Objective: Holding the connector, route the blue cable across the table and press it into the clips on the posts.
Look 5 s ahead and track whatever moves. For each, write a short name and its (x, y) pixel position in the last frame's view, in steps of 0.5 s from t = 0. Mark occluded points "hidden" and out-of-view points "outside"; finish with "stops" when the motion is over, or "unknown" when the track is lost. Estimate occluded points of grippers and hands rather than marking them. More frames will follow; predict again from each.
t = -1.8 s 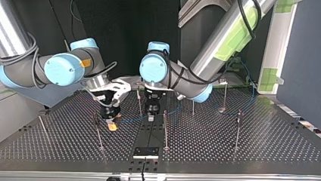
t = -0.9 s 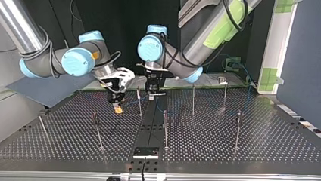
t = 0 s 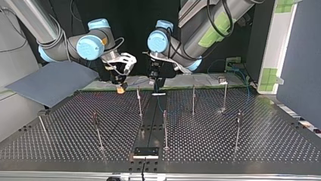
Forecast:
blue cable with connector: (193, 91) (193, 90) (192, 91) (191, 92) (190, 94) (187, 95) (186, 95) (184, 96) (182, 97) stops
robot's left gripper: (151, 83) (151, 84) (147, 88) (148, 92) (149, 97) (152, 101) (151, 96) (149, 89) (136, 81) (124, 79) (124, 81)
robot's right gripper: (123, 87) (121, 77) (119, 81) (118, 86) (117, 88) (111, 93) (110, 93) (108, 93) (101, 97) (97, 95) (94, 97)

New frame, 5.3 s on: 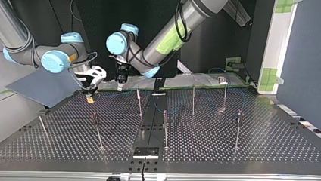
blue cable with connector: (180, 98) (180, 98) (180, 99) (178, 99) (176, 100) (173, 101) (170, 102) (168, 103) (165, 105) (163, 106) (162, 106)
robot's left gripper: (119, 87) (122, 93) (120, 99) (122, 98) (121, 98) (113, 101) (109, 102) (105, 112) (112, 122) (115, 126) (112, 121)
robot's right gripper: (94, 97) (95, 97) (94, 97) (94, 97) (88, 103) (82, 105) (79, 107) (75, 112) (74, 115) (69, 121) (68, 122)

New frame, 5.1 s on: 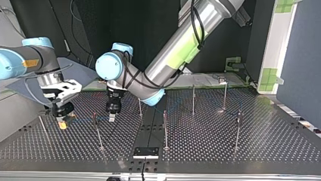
robot's left gripper: (112, 119) (116, 109) (111, 108) (115, 110) (131, 109) (140, 100) (143, 83) (153, 70) (160, 61) (170, 49) (175, 43)
robot's right gripper: (69, 122) (70, 121) (71, 120) (71, 120) (72, 120) (73, 119) (73, 119) (72, 119) (71, 119) (73, 118) (74, 117)

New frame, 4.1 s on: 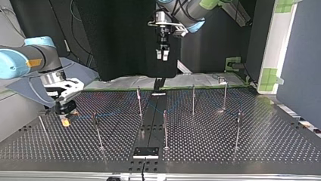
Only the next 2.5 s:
robot's left gripper: (162, 59) (172, 46) (175, 43) stops

